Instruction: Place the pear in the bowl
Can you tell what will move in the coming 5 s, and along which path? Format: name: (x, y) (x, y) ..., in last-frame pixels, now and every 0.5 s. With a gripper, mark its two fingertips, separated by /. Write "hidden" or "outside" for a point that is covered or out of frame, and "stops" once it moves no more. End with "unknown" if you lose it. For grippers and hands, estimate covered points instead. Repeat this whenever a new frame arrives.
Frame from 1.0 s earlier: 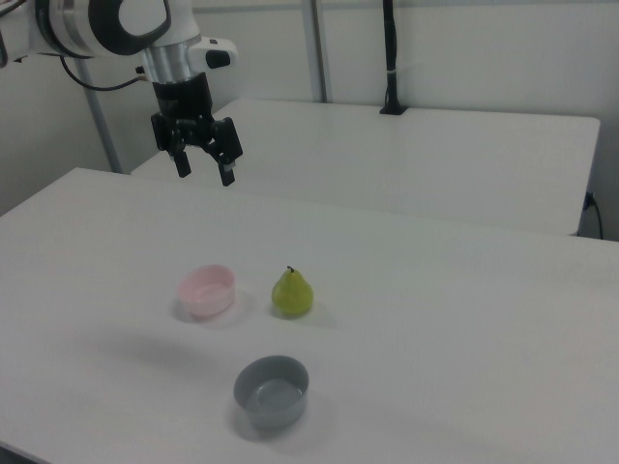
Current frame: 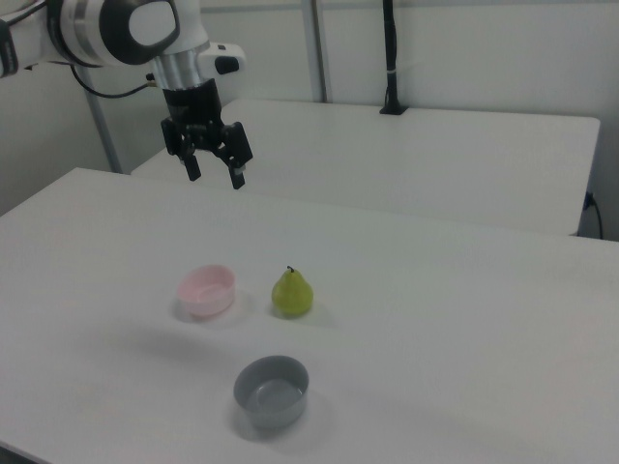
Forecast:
green pear: (292, 293) (292, 293) (292, 293) (291, 288) (288, 273) (285, 259) (246, 225) (225, 238) (208, 257) (200, 272) (202, 281)
gripper: (240, 187)/(200, 180) (275, 227)/(233, 220) (297, 268)/(256, 262) (311, 290)/(271, 284) (310, 297)/(276, 292) (306, 271)/(272, 266) (270, 228)/(234, 224) (205, 238)/(172, 235) (213, 263)/(180, 260) (217, 279)/(185, 276) (220, 281)/(184, 276)

